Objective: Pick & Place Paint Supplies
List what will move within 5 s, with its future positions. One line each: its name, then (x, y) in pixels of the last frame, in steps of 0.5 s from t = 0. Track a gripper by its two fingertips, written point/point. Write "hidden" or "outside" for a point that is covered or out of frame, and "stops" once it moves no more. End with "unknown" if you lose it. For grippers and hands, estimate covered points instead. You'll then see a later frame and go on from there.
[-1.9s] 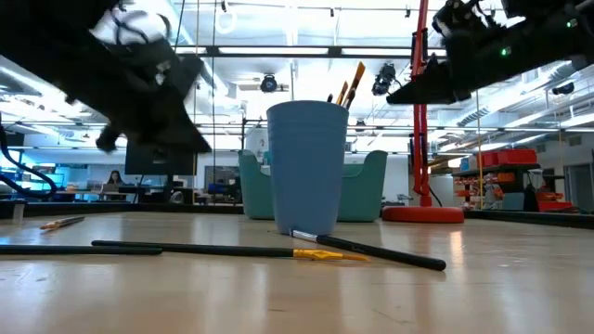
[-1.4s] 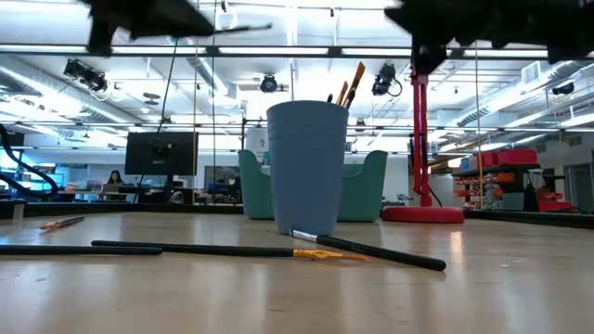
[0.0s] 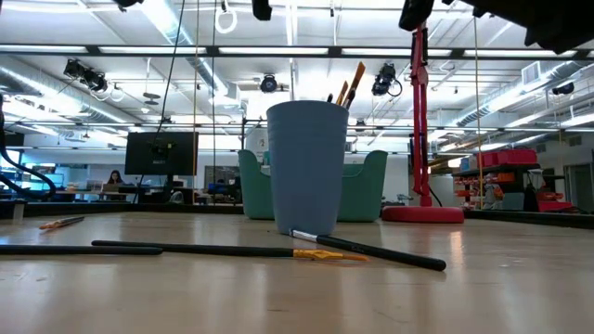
small thin paintbrush: hidden hidden hidden (339, 9) (333, 28) (326, 46) (322, 81) (315, 136) (313, 163) stops
robot's left gripper: outside outside outside (329, 1)/outside outside (231, 60)/(229, 56) (248, 47)/(247, 42) (247, 50)/(245, 44) (233, 63)/(227, 51) (79, 160)/(51, 161) (71, 209)/(35, 217)
robot's right gripper: outside outside outside outside outside (328, 11)/(328, 12) (297, 52)/(297, 52) (293, 71)/(293, 73) (286, 55)/(287, 66) outside/(287, 13) outside

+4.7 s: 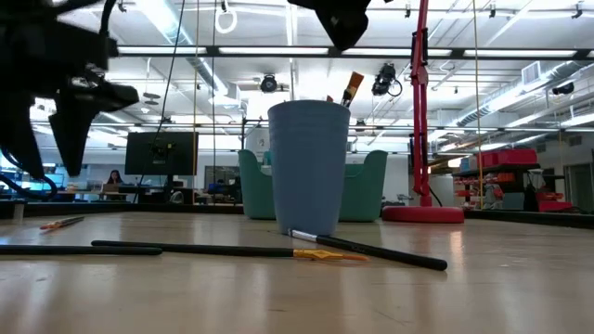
orange-bristled paintbrush: (63, 223) (63, 223) (56, 224) (97, 188) (211, 72) (303, 24) (336, 72) (332, 109) (328, 147) stops
robot's left gripper: (76, 175)/(42, 179) (63, 226)/(26, 234) (46, 242)/(32, 244) (159, 172)/(158, 172) outside outside (367, 36)/(369, 33) outside outside outside outside

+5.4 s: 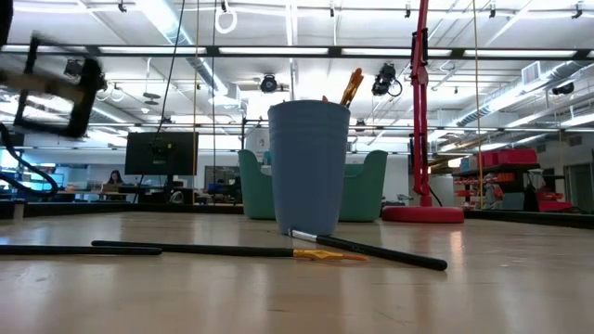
black paintbrush with gold ferrule: (230, 250) (230, 250) (230, 250) (239, 249) (248, 248) (256, 247) (269, 244) stops
slim black paintbrush: (74, 250) (74, 250) (74, 250) (84, 249) (93, 249) (102, 249) (119, 247) stops
black paintbrush with silver ferrule: hidden hidden hidden hidden hidden hidden hidden (17, 279) (19, 281) (70, 245) (123, 251)
robot's left gripper: outside outside outside outside (48, 330)/outside outside (144, 224)/(142, 224) (48, 285)/outside (46, 312)/(22, 319) (143, 232)/(143, 232) (200, 81)/(199, 81)

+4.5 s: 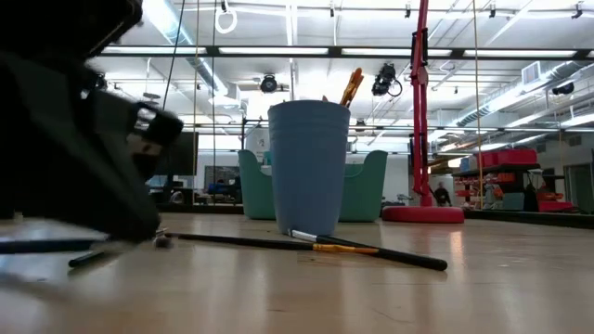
blue plastic cup: (309, 166) (309, 166) (301, 166) (294, 167) (317, 176) (350, 197) stops
small thin paintbrush: (311, 163) (311, 163) (302, 163) (288, 161) hidden (394, 224) stops
orange-bristled paintbrush: (328, 147) (326, 147) (314, 147) (301, 150) (338, 175) (397, 223) stops
wide flat paintbrush: (326, 149) (326, 149) (315, 150) (309, 152) (345, 176) (385, 221) stops
black paintbrush with gold ferrule: (272, 243) (272, 243) (272, 243) (272, 243) (282, 241) (284, 234) (244, 233) (238, 234) stops
black paintbrush with silver ferrule: (368, 250) (368, 250) (368, 250) (368, 250) (397, 243) (459, 230) (467, 230) stops
slim black paintbrush: (117, 247) (116, 247) (115, 247) (115, 247) (84, 250) (23, 258) hidden hidden hidden hidden hidden
black paintbrush with silver ferrule: (70, 245) (123, 251) (177, 251) (222, 243) (242, 241) (237, 243) (226, 245) (230, 246) stops
robot's left gripper: (143, 232)/(143, 232) (200, 81)/(199, 81) (183, 108)/(178, 104) (229, 218)/(207, 224) (232, 245)/(217, 248) (243, 237)/(242, 237) (273, 209)/(273, 209) (282, 195)/(282, 201) (283, 195)/(282, 201) (286, 176)/(287, 181) (269, 179)/(270, 184)
robot's right gripper: outside outside (351, 144)/(332, 146) (327, 92)/(313, 99) (294, 14)/(293, 17) (358, 59)/(354, 60) (388, 100)/(385, 101) (415, 164)/(414, 165) (411, 163)/(410, 164) (410, 157)/(409, 159) (463, 170)/(463, 170)

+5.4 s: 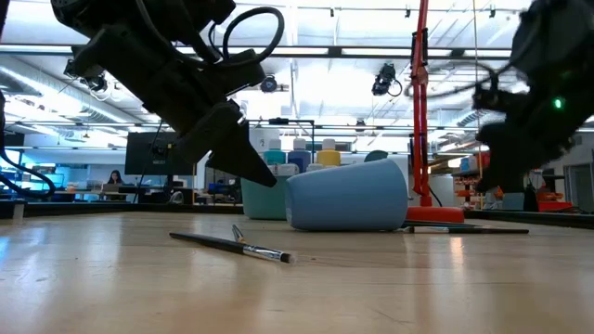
small thin paintbrush: (394, 224) (394, 224) (394, 224) (394, 224) (396, 224) (399, 224) (399, 224) (399, 224) (398, 224) (386, 224) (379, 224)
orange-bristled paintbrush: (397, 223) (397, 223) (397, 223) (397, 223) (399, 222) (404, 221) (404, 221) (408, 221) (404, 221) (381, 220) (371, 220)
wide flat paintbrush: (385, 221) (385, 221) (385, 221) (385, 221) (386, 221) (390, 221) (390, 221) (390, 221) (387, 221) (372, 219) (367, 219)
robot's left gripper: (271, 179)/(273, 183) (287, 173)/(291, 174) (289, 173)/(293, 174) (289, 173)/(293, 174) (291, 173)/(295, 174) (300, 167)/(305, 165) (299, 169)/(303, 168) stops
robot's right gripper: (478, 188)/(484, 185) (471, 217)/(474, 217) (464, 220)/(464, 220) (480, 219)/(480, 219) (468, 225)/(468, 225) (445, 225)/(445, 225) (409, 203)/(409, 203) (474, 204)/(474, 204) (499, 226)/(499, 226) (425, 221)/(425, 221) (447, 190)/(447, 190)

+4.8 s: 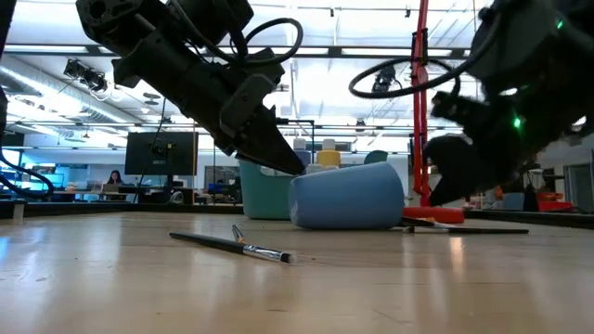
small thin paintbrush: (379, 224) (379, 224) (379, 224) (379, 224) (379, 224) (376, 224) (400, 224) (405, 225) (405, 225) (425, 228) (431, 229)
orange-bristled paintbrush: (371, 220) (371, 220) (371, 220) (371, 220) (371, 220) (367, 220) (380, 221) (382, 221) (382, 221) (409, 223) (416, 224)
wide flat paintbrush: (367, 219) (368, 219) (368, 219) (368, 219) (368, 219) (362, 216) (378, 219) (381, 219) (381, 219) (393, 220) (396, 221)
black paintbrush with silver ferrule: (467, 230) (467, 230) (467, 230) (467, 230) (467, 230) (467, 230) (540, 238) (584, 251) hidden hidden hidden
robot's left gripper: (298, 171)/(302, 170) (296, 173)/(300, 172) (295, 174)/(299, 174) (295, 175)/(299, 175) (296, 175)/(299, 174) (296, 173)/(300, 173) (297, 173)/(300, 173) (306, 164)/(308, 163) (298, 171)/(300, 173) (287, 180)/(288, 187) (293, 176)/(294, 181)
robot's right gripper: (430, 203)/(430, 203) (480, 213)/(480, 213) (426, 206)/(426, 206) (464, 219)/(464, 219) (458, 227)/(458, 227) (416, 223)/(416, 223) (445, 175)/(445, 175) (498, 183)/(498, 183) (414, 147)/(418, 152) (393, 149)/(405, 165) (377, 144)/(389, 168)

